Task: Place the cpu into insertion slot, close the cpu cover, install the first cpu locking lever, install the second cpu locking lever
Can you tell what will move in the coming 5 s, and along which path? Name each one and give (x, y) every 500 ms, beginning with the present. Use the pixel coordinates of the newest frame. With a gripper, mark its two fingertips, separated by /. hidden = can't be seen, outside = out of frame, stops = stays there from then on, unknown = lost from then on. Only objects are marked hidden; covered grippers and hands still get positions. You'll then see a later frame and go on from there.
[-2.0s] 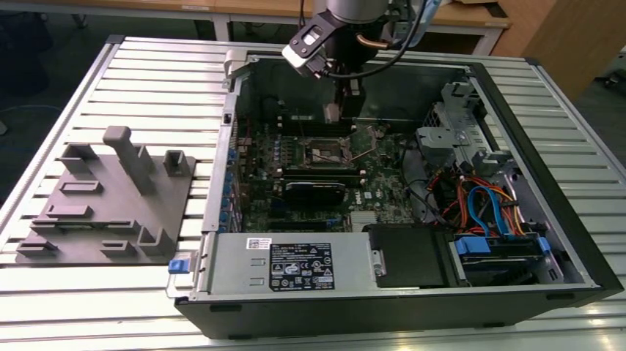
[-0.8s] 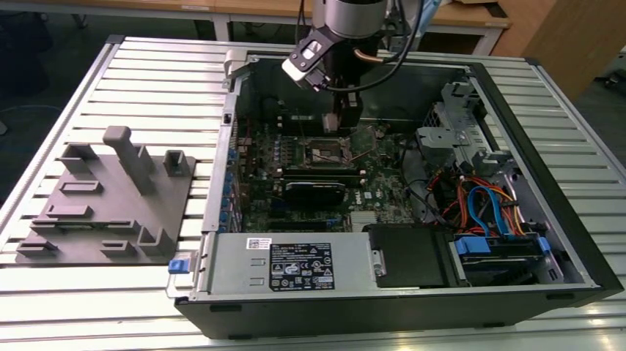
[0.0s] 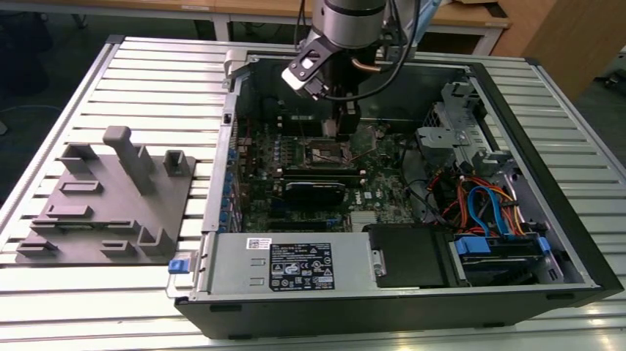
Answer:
silver CPU chip: (332, 128) (330, 131) (328, 135) (328, 137) (327, 140) (326, 142) (326, 143) (325, 145) stops
gripper: (339, 147)/(336, 129) (337, 150)/(334, 132) (335, 153)/(332, 135) (333, 155)/(331, 137) (333, 158)/(330, 140) (332, 159)/(329, 141) (330, 160)/(328, 142) (330, 161)/(328, 143) stops

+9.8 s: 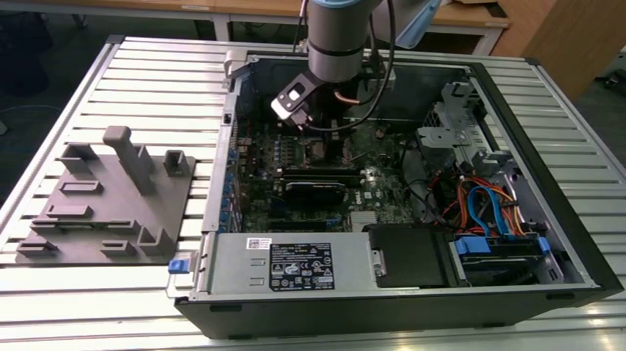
gripper: (328, 167)/(325, 145) (327, 163)/(326, 149) (327, 159)/(326, 152) (326, 155)/(326, 155) stops

